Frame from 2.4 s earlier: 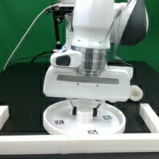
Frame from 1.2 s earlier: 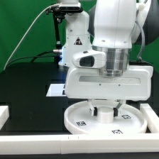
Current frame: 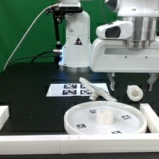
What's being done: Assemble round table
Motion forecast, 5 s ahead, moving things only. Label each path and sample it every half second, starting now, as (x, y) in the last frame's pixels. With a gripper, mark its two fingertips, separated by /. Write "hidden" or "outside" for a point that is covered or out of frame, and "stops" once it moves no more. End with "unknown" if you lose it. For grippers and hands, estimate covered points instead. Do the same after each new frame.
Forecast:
gripper: (118, 90)/(145, 90) (133, 87)/(158, 87) (127, 87)/(151, 87) (125, 87)/(149, 88) (127, 88)/(151, 88) (128, 92)/(152, 93) (126, 89)/(150, 90) (128, 86)/(151, 89) (122, 87)/(144, 92) (123, 89)/(144, 95) (127, 92)/(140, 96)

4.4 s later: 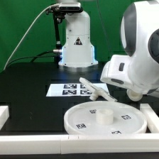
white cylindrical table leg: (135, 93) (134, 91) (133, 89) (128, 65) (131, 65) (130, 68) (118, 71) (104, 77) (101, 85) (104, 90) (105, 94)
gripper: (122, 88)/(144, 94) (125, 91)/(142, 96) (127, 90)/(140, 94) (119, 59)/(134, 61) (122, 63)/(140, 62) (120, 60)/(138, 58) (98, 61)/(116, 60) (99, 65)/(117, 64) (90, 75)/(108, 75) (96, 81)/(113, 81) (97, 84)/(114, 84)

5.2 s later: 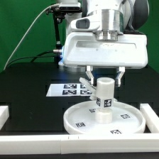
white cylindrical table leg: (105, 96) (104, 99) (103, 99) (103, 99) (103, 99) (103, 100) (104, 101) stops
gripper: (97, 86)/(114, 87) (95, 89)/(112, 90) (90, 87)/(117, 87) (93, 90)/(120, 89) (91, 94)/(118, 93) (96, 93)/(113, 94) (99, 93)/(111, 97) (100, 93)/(110, 97) (94, 88)/(119, 90) (91, 94)/(119, 92) (96, 94)/(114, 93)

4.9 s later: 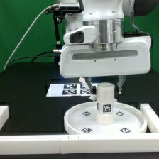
gripper: (93, 94)/(117, 93) (97, 93)/(113, 95) (103, 92)/(108, 96) (96, 92)/(113, 97) (91, 93)/(117, 95) (92, 94)/(119, 93) (97, 94)/(114, 94) (98, 92)/(110, 95) (104, 91)/(107, 96) (103, 89)/(115, 95) (99, 90)/(120, 94)

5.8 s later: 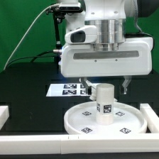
gripper: (92, 95)/(120, 93) (94, 95)/(116, 94) (96, 95)/(114, 95) (97, 94)/(112, 97) (101, 93)/(109, 98) (104, 93)/(107, 98) (105, 92)/(107, 98) (110, 76)/(117, 82) (113, 69)/(123, 75) (113, 64)/(126, 69) (106, 72)/(124, 78)

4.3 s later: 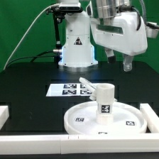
gripper: (113, 64)/(126, 69) (110, 70)/(124, 77) (103, 73)/(126, 78) (97, 76)/(121, 78) (95, 79)/(118, 81) (96, 79)/(118, 81) (98, 80)/(119, 82) (94, 80)/(114, 83) (94, 80)/(114, 83) (99, 85)/(119, 88) (96, 87)/(115, 89)

